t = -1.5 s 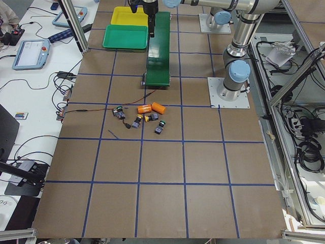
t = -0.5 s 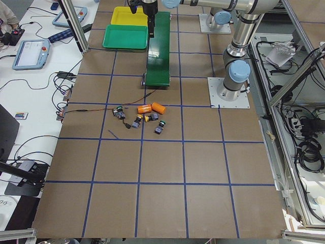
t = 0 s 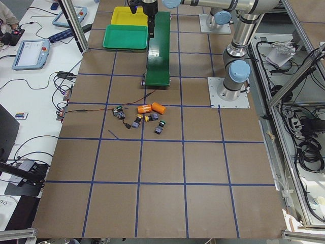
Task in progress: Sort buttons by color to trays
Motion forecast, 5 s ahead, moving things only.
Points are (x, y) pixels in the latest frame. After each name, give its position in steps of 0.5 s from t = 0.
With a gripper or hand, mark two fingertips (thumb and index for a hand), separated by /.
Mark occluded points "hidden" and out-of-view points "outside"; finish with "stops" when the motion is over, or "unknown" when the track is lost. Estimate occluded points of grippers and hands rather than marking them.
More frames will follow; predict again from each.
plain orange cylinder: (158, 108) (158, 108) (158, 108) (158, 108) (158, 108) (158, 108) (159, 108) (159, 107) (159, 106) (158, 99) (158, 87)
orange cylinder with white print: (145, 109) (145, 109) (145, 109) (145, 109) (145, 109) (145, 109) (144, 107) (144, 105) (143, 103) stops
robot's left gripper: (152, 38)/(153, 28) (153, 38)/(153, 27) (153, 38)/(154, 28) (149, 53)/(149, 42) (145, 83)/(148, 72) (152, 108)/(157, 97) (155, 112)/(161, 102) (156, 112)/(161, 104) (156, 110)/(160, 104) (154, 102)/(159, 98) (148, 81)/(155, 78)

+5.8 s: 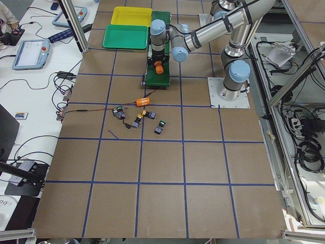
plain orange cylinder: (158, 67) (158, 66) hidden hidden hidden (159, 59) (159, 57) (159, 55) (159, 53) hidden hidden
orange cylinder with white print: (143, 102) (143, 102) (143, 102) (143, 102) (143, 102) (143, 101) (144, 96) (145, 91) (145, 86) (151, 78) (156, 70)
robot's left gripper: (155, 68)/(162, 67) (154, 69)/(164, 66) (150, 78)/(159, 74) (147, 94)/(154, 86) (146, 101)/(147, 90) (148, 105)/(147, 93) (149, 107)/(147, 98) (147, 104)/(147, 97) (147, 92)/(152, 87) (151, 74)/(157, 72) (155, 67)/(166, 65)

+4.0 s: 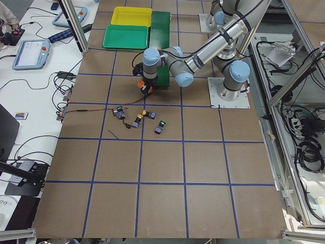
plain orange cylinder: (159, 53) hidden hidden hidden hidden (159, 45) (159, 44) (159, 43) (159, 41) (159, 40) (160, 38)
orange cylinder with white print: (145, 86) (150, 78) (156, 70) (161, 62) (161, 60) (161, 57) (161, 56) (161, 54) (161, 53) (161, 51) (161, 49)
person's hand: (15, 28)/(17, 29) (15, 28)/(17, 29) (15, 28)/(17, 29) (15, 28)/(17, 29) (18, 21)/(21, 20) (22, 13)/(25, 12) (26, 10)/(30, 8) (29, 13)/(34, 11) (27, 14)/(31, 11) (21, 14)/(24, 11) (18, 21)/(20, 20)
robot's left gripper: (147, 93)/(151, 88) (151, 75)/(157, 73) (155, 67)/(165, 65) (153, 68)/(165, 65) (146, 86)/(157, 81) (150, 111)/(160, 103) (157, 128)/(167, 119) (159, 131)/(170, 123) (156, 130)/(168, 122) (151, 127)/(164, 120) (149, 128)/(161, 121)

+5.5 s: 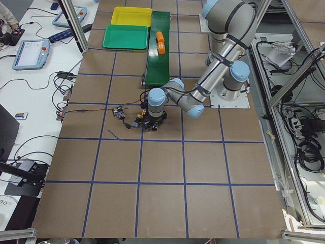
plain orange cylinder: (160, 37) (160, 36) (160, 35) (160, 34) hidden hidden hidden (160, 28) (160, 27) stops
orange cylinder with white print: (161, 48) (161, 46) (161, 45) (161, 44) hidden hidden hidden (160, 38) (160, 37) (160, 35) (160, 34)
green push button: (155, 125) (153, 112) (150, 99) (150, 84) (157, 62) hidden hidden hidden hidden (162, 50) (162, 48)
robot's left gripper: (149, 129)/(161, 123) (152, 126)/(158, 123) (151, 116)/(157, 113) (145, 83)/(152, 82) (154, 61)/(160, 60) (157, 56)/(165, 54) (147, 70)/(158, 64) (143, 92)/(153, 83) (140, 111)/(148, 100) (138, 119)/(145, 108) (137, 122)/(143, 110)
robot's right gripper: outside outside outside outside outside outside outside outside outside outside (167, 0)/outside

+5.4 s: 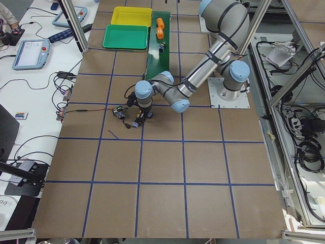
plain orange cylinder: (160, 23) (160, 22) (160, 21) (160, 19) hidden hidden hidden hidden hidden hidden (161, 12)
orange cylinder with white print: (160, 33) (160, 32) (160, 31) (160, 30) hidden hidden hidden hidden hidden hidden (160, 21)
green push button: (162, 47) hidden hidden hidden hidden hidden hidden hidden hidden (159, 33) (155, 28)
yellow push button: (146, 113) (148, 104) (150, 94) (151, 85) (154, 76) (158, 68) (161, 60) (161, 58) (161, 56) (161, 54) (161, 53)
robot's left gripper: (144, 120)/(149, 108) (146, 118)/(150, 109) (147, 113)/(150, 108) (150, 90)/(155, 86) (153, 67)/(158, 65) (158, 57)/(164, 56) (152, 65)/(165, 61) (143, 87)/(155, 80) (132, 105)/(145, 99) (135, 120)/(148, 114) (134, 119)/(146, 114)
robot's right gripper: (167, 4)/(178, 3) (165, 8)/(177, 8) (162, 14)/(174, 14) (162, 17)/(174, 16) (163, 26)/(174, 25) (160, 30)/(172, 29) (158, 36)/(169, 36) (157, 39)/(168, 39) (160, 40)/(165, 40) (158, 36)/(162, 36) (155, 32)/(158, 31)

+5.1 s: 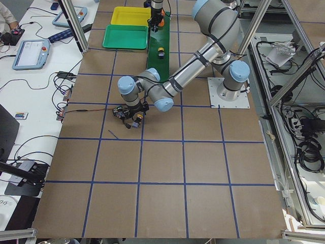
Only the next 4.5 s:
plain orange cylinder: (161, 12) (161, 11) (161, 10) (158, 9) (156, 8) (155, 8) (155, 7) hidden hidden hidden
orange cylinder with white print: (160, 21) (160, 20) (160, 18) (160, 17) (160, 15) (160, 14) (160, 13) hidden hidden hidden
green push button: (154, 27) (148, 26) (142, 25) (138, 27) (134, 29) (133, 31) stops
yellow push button: (161, 52) (161, 51) (161, 49) (161, 48) (161, 46) (161, 45) (161, 44) (161, 42) (161, 40) (161, 39)
robot's left gripper: (134, 119)/(145, 114) (131, 118)/(143, 114) (133, 119)/(144, 115) (136, 117)/(142, 115) (143, 103)/(144, 102) (145, 95)/(147, 94) (137, 114)/(146, 108) (135, 121)/(140, 110) (137, 124)/(140, 113) (139, 120)/(139, 118)
robot's right gripper: (154, 31)/(157, 30) (147, 28)/(150, 26) (143, 29)/(145, 27) (136, 28)/(137, 26) (135, 31)/(136, 28) (134, 31)/(138, 24) (139, 25)/(144, 20) (145, 23)/(155, 20) (151, 25)/(162, 23) (156, 32)/(167, 29)

